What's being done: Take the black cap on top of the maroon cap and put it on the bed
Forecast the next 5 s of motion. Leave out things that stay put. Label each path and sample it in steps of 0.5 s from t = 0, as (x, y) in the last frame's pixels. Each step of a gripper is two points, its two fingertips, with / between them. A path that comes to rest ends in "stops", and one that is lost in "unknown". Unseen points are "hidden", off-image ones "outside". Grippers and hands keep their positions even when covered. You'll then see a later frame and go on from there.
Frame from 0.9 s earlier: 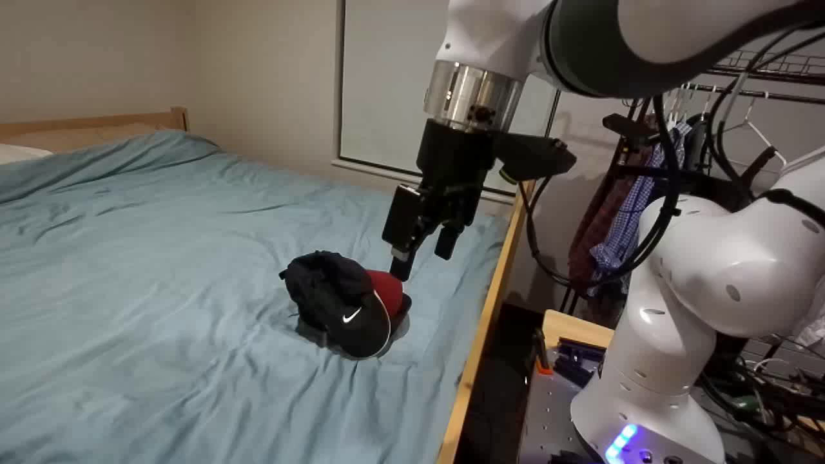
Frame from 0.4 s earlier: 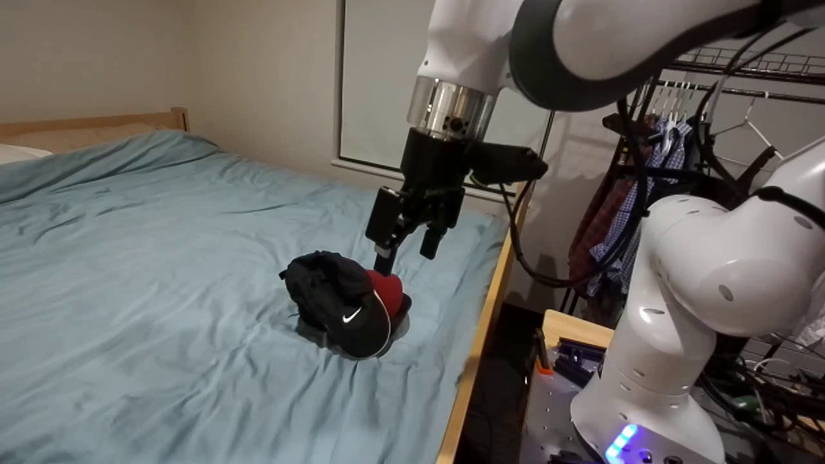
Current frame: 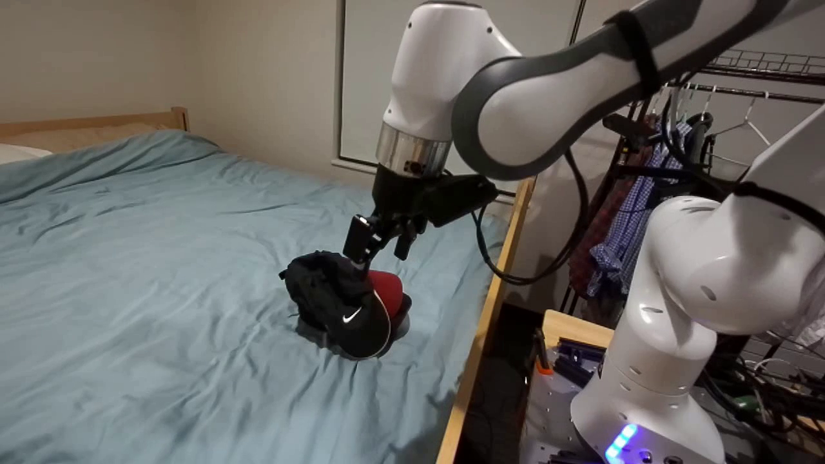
black cap: (338, 304) (338, 304) (338, 304) (338, 304) (338, 304) (338, 304) (338, 304) (338, 304) (337, 305) (301, 313) (254, 320)
gripper: (399, 258)/(361, 277) (398, 255)/(361, 277) (387, 253)/(353, 274) (374, 249)/(344, 273) (375, 253)/(347, 277) (351, 272)/(328, 292) (352, 261)/(325, 284) (345, 267)/(326, 284) (340, 272)/(334, 277) (330, 272)/(329, 272) (228, 287)/(227, 287)

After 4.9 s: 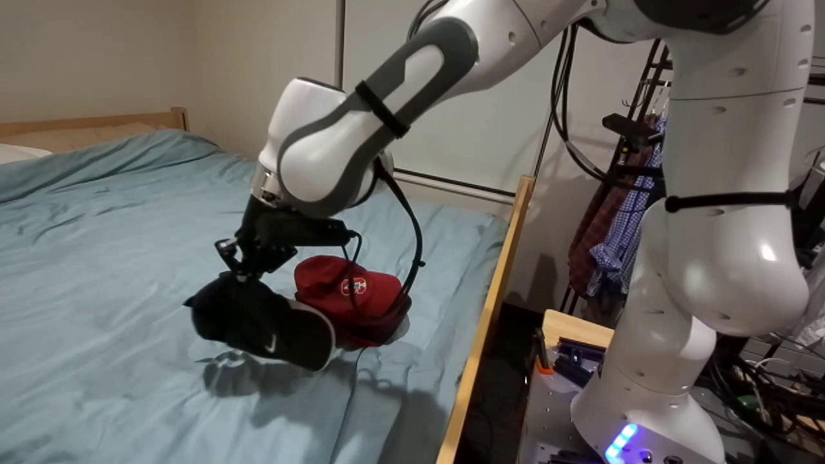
black cap: (259, 321) (222, 317) (184, 312) (165, 313) (159, 316) (127, 296) (77, 260) (88, 293) (131, 358) (165, 368) (170, 366)
gripper: (246, 290)/(245, 290) (183, 255)/(182, 255) (167, 247)/(165, 247) (161, 250)/(160, 249) (160, 251)/(158, 250) (108, 260)/(107, 259) (76, 195)/(75, 193) (81, 230)/(81, 229) (122, 294)/(122, 292) (174, 304)/(169, 294) (162, 272)/(142, 237)

